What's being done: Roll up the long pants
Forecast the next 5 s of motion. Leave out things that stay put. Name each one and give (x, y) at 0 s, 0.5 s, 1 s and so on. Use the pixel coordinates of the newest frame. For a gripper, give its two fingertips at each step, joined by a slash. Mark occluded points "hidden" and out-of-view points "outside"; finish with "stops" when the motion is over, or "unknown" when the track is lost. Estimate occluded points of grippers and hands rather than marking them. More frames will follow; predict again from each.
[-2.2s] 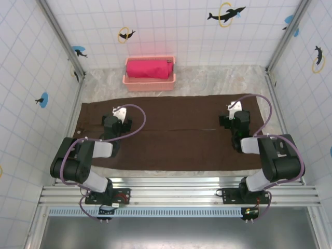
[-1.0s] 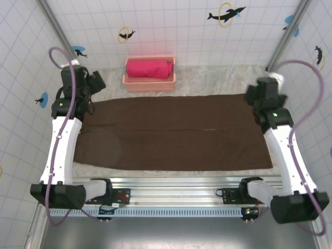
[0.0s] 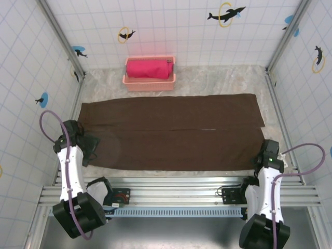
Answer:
robot's left gripper: (88, 159)/(95, 143) (88, 160)/(95, 145) (87, 159)/(94, 144) (86, 159)/(93, 144) (86, 159)/(93, 144) (86, 159)/(93, 144) (85, 158)/(93, 143) (88, 165)/(92, 152) (87, 167)/(91, 156) (88, 171)/(92, 159) (89, 160)/(89, 160)
robot's right gripper: (257, 163)/(265, 177) (259, 162)/(266, 176) (264, 160)/(268, 166) (265, 158)/(271, 166) (267, 162)/(271, 170) (268, 164)/(269, 165) (274, 160)/(274, 161) (276, 161)/(277, 162) (278, 159)/(278, 160) stops

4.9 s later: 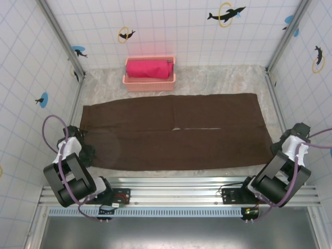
brown long pants: (175, 133) (175, 127) (174, 120) (174, 116) (173, 115) (172, 114) (171, 111) stops
robot's left gripper: (89, 165)/(91, 159) (86, 157)/(86, 156) (80, 137)/(80, 136) (83, 117)/(83, 117) (85, 108)/(85, 108) (87, 108)/(87, 107) (87, 103)/(88, 103) (84, 103)/(90, 97) (81, 94)/(88, 87) (86, 111)/(93, 104) (86, 112)/(94, 105)
robot's right gripper: (277, 158)/(278, 159) (278, 148)/(278, 148) (279, 133)/(279, 133) (278, 117)/(278, 118) (275, 101)/(275, 102) (271, 95)/(271, 96) (268, 92)/(269, 92) (264, 83)/(273, 94) (258, 81)/(268, 92) (254, 95)/(265, 105) (250, 103)/(259, 111)

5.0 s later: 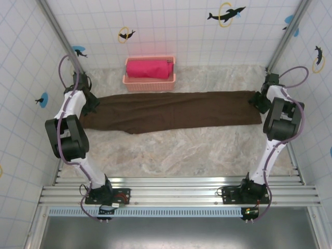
brown long pants: (170, 111) (169, 113) (197, 123) (196, 125) (182, 121) (174, 119) (172, 119) (169, 120) stops
robot's left gripper: (86, 112)/(94, 105) (86, 116)/(94, 110) (80, 122)/(90, 115) (80, 129)/(90, 123) (86, 126)/(96, 120) (88, 125)/(98, 119) (89, 125)/(99, 119) (91, 125)/(100, 119) (89, 130)/(99, 124) (86, 131)/(97, 124) (89, 135)/(100, 129)
robot's right gripper: (250, 104)/(258, 110) (254, 113)/(254, 113) (298, 120)/(299, 120) (263, 99)/(264, 99) (203, 90)/(204, 90) (157, 75)/(158, 75) (148, 80)/(149, 80) (142, 96)/(143, 96) (135, 97)/(136, 97) (118, 94)/(129, 94) (145, 98)/(157, 96)

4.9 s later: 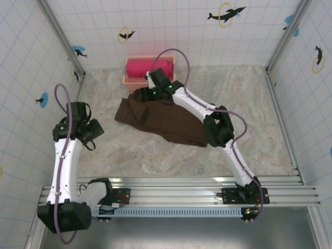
pink plastic basket: (149, 74) (149, 74) (149, 74) (149, 74) (149, 74) (149, 74) (147, 74) (137, 76) (127, 78) stops
rolled magenta garment: (149, 69) (149, 69) (149, 69) (149, 69) (149, 69) (149, 69) (147, 69) (137, 71) (128, 74) stops
robot's left gripper: (89, 135)/(100, 129) (89, 135)/(99, 128) (89, 133)/(99, 127) (90, 130)/(100, 124) (109, 131)/(118, 124) (124, 122)/(133, 116) (127, 124)/(136, 119) (126, 124)/(136, 119) (127, 126)/(137, 120) (130, 127)/(139, 121) (131, 129)/(140, 124)
robot's right gripper: (138, 97)/(150, 95) (143, 111)/(155, 110) (125, 115)/(136, 114) (116, 119)/(127, 116) (174, 85)/(186, 85) (170, 77)/(181, 79) (163, 68)/(172, 72) (152, 68)/(156, 75) (149, 75)/(160, 79) (184, 94)/(200, 95) (209, 115)/(226, 116)

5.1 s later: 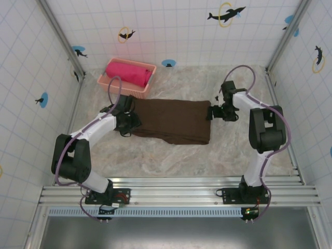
brown long pants: (167, 120) (166, 120) (173, 124) (184, 135) (182, 143) (185, 135) (189, 122) (188, 119) stops
robot's left gripper: (131, 129)/(140, 124) (130, 130)/(139, 125) (128, 133)/(137, 128) (129, 131)/(138, 126) (136, 127)/(145, 123) (149, 119)/(153, 117) (169, 80)/(176, 76) (147, 110)/(156, 106) (145, 143)/(153, 137) (158, 149)/(165, 145) (155, 156)/(167, 148)
robot's right gripper: (208, 119)/(224, 120) (196, 117)/(209, 118) (204, 120)/(204, 120) (223, 149)/(224, 148) (205, 162)/(222, 158) (219, 136)/(239, 135) (222, 142)/(243, 141) (211, 152)/(226, 157) (205, 153)/(218, 160) (204, 151)/(213, 157) (205, 149)/(206, 150)

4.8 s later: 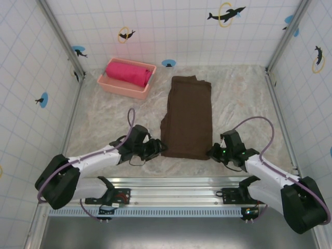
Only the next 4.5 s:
robot's left gripper: (159, 154)/(167, 148) (155, 151)/(168, 143) (161, 155)/(173, 145) (169, 157)/(177, 146) (170, 155)/(176, 144) (173, 152)/(173, 152) (164, 141)/(164, 140) (160, 144)/(160, 143) (159, 138)/(159, 138) (157, 132)/(158, 132)
robot's right gripper: (207, 153)/(207, 153) (203, 142)/(203, 142) (201, 140)/(201, 140) (201, 140)/(202, 140) (203, 144)/(203, 145) (203, 149)/(212, 154) (193, 158)/(209, 146) (189, 159)/(203, 142) (173, 166)/(181, 151) (170, 163)/(178, 151)

